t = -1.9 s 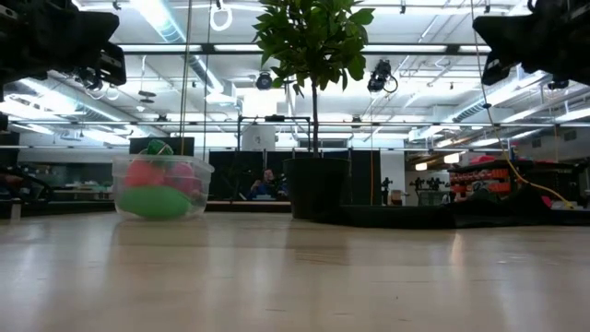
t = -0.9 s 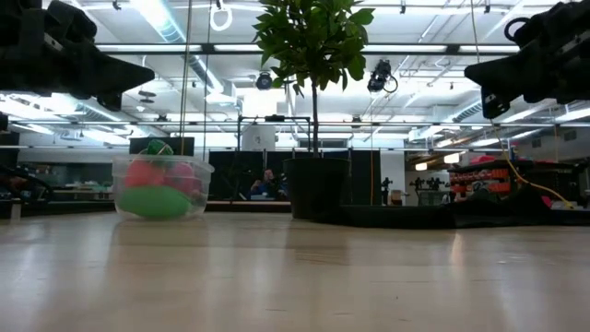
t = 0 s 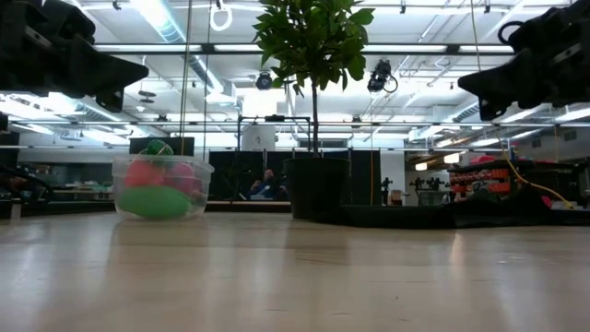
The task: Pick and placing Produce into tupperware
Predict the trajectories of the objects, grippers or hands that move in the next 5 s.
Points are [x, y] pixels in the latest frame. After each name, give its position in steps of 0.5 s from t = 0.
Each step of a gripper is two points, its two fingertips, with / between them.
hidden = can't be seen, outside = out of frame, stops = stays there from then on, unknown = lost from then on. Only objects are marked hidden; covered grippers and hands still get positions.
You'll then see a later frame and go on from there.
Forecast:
robot's right gripper: [459, 85]/[459, 85] [467, 69]/[467, 69] [468, 71]/[467, 72] stops

